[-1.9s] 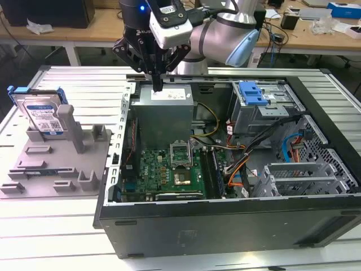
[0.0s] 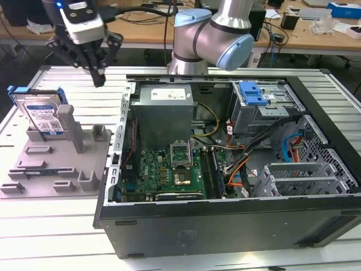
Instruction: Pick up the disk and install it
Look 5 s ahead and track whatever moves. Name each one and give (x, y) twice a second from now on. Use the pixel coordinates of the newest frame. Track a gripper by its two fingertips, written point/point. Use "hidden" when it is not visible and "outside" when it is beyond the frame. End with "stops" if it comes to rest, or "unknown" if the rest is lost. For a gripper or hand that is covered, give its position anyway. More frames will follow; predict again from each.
gripper: (99, 85)/(99, 85) (86, 84)/(86, 84) (75, 83)/(74, 83) (65, 82)/(65, 82) (53, 80)/(52, 80) (42, 79)/(41, 79) (40, 79)/(40, 79) stops

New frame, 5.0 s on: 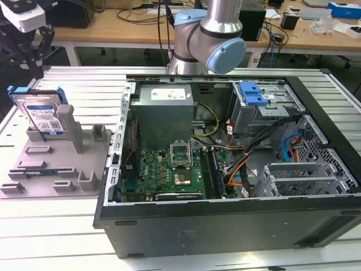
gripper: (39, 79)/(38, 79) (43, 77)/(33, 80) (45, 75)/(29, 82) (44, 75)/(29, 82) (43, 75)/(29, 83) (43, 74)/(27, 84) (42, 75)/(27, 85) (41, 75)/(28, 86) (41, 75)/(28, 86) (41, 76)/(29, 87) (41, 74)/(32, 85)

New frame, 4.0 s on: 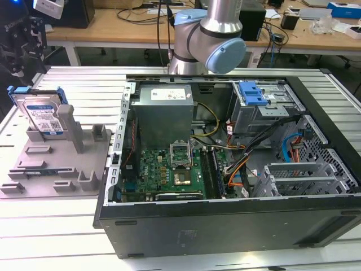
gripper: (41, 75)/(28, 86) (41, 76)/(29, 87) (41, 74)/(32, 85) (39, 72)/(30, 82) (37, 73)/(28, 84) (35, 75)/(28, 85) (29, 76)/(22, 87) (26, 78)/(20, 89) (25, 80)/(19, 91) stops

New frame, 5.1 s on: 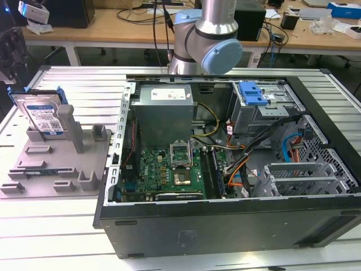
gripper: (25, 82)/(19, 93) (26, 84)/(19, 94) (26, 86)/(20, 97) (27, 87)/(20, 98) (28, 88)/(21, 99) (28, 90)/(22, 100) (29, 91)/(22, 101) (29, 92)/(23, 102) (30, 93)/(23, 103) stops

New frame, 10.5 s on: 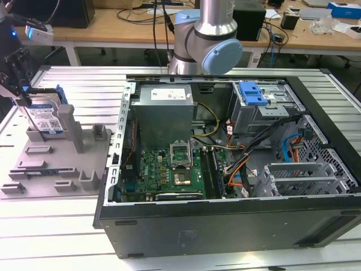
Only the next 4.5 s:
hard disk in blue caddy: (43, 112) (40, 104) (36, 96) (32, 87) (28, 77) (23, 64) (17, 52) (14, 43) stops
gripper: (29, 99)/(25, 107) (26, 93)/(21, 100) (21, 85)/(16, 92) (14, 72)/(9, 79) (8, 60)/(2, 67) (2, 48)/outside outside outside stops

